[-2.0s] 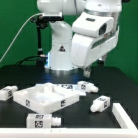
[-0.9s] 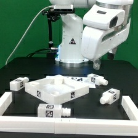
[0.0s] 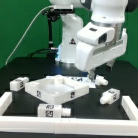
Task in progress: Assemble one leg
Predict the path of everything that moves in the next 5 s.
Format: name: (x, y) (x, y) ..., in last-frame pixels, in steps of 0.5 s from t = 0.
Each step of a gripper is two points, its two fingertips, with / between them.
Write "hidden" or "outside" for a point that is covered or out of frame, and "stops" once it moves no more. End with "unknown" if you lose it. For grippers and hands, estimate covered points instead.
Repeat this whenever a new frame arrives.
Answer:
white table leg with tags: (110, 96) (110, 96) (110, 96) (110, 96) (111, 97) (111, 97) (111, 97) (110, 97) (110, 96) (112, 97) (114, 90)
gripper: (94, 78)/(107, 72) (92, 81)/(110, 77) (92, 82)/(111, 78) (98, 94)/(117, 90) (100, 94)/(119, 90) (101, 95)/(120, 92) (101, 97)/(120, 94) (101, 100)/(120, 97) (101, 98)/(118, 94) (105, 97)/(114, 95) (110, 84)/(118, 83)

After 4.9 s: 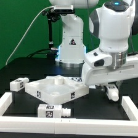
white table leg with tags: (113, 92) (118, 81) (124, 88) stops
gripper: (107, 89)/(115, 87) (113, 81)/(121, 80) (117, 88)/(124, 87) (114, 88)/(127, 86) (91, 70)/(107, 66) (83, 69)/(100, 65) (59, 75)/(74, 69) (47, 81)/(63, 74) (31, 91)/(47, 86) (33, 98)/(48, 91) (37, 96)/(44, 93)

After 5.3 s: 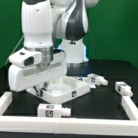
white square tabletop: (58, 89) (69, 92) (80, 96) (92, 101) (97, 105) (100, 109) (102, 109) stops
gripper: (40, 95)/(42, 94) (58, 96)/(60, 96) (57, 97)/(59, 96) (68, 102)/(70, 102) (69, 107)/(71, 107) (69, 108)/(71, 108) (71, 110)/(72, 110) (70, 110)/(72, 110) (58, 93)/(79, 94) (51, 85)/(73, 86) (36, 84)/(56, 85)

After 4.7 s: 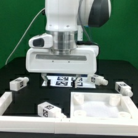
white table leg with tags: (19, 84) (19, 84) (19, 84) (19, 84) (19, 84) (19, 84) (19, 84) (21, 82) (31, 74) (35, 71) (56, 63)
gripper: (51, 86)/(72, 87) (28, 82)/(48, 84) (24, 80)/(43, 80) (16, 76)/(35, 76) (5, 76)/(23, 77) (5, 76)/(23, 78) (9, 83)/(25, 85) (13, 83)/(23, 85) (29, 70)/(36, 71) (24, 73)/(32, 74) (57, 60)/(66, 61)

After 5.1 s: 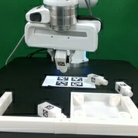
white table leg with tags: (61, 61) (67, 64) (102, 66) (108, 75) (121, 88) (127, 94) (128, 97) (128, 98) (127, 99) (127, 101) (128, 104)
gripper: (57, 61)/(66, 62) (63, 63)/(73, 64) (95, 65)/(105, 65) (107, 72)/(118, 72) (113, 83)/(124, 84) (121, 91)/(131, 92) (124, 95)/(135, 95) (124, 96)/(135, 96) (122, 95)/(133, 96) (121, 99)/(132, 99) (122, 101)/(133, 101)

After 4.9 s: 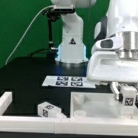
gripper: (122, 101)/(133, 101) (117, 100)/outside (115, 91)/outside (111, 95)/outside (114, 94)/outside (117, 95)/(136, 97) (120, 95)/(132, 97) (119, 94)/(125, 98) (123, 94)/(126, 97) (116, 91)/outside (115, 95)/outside

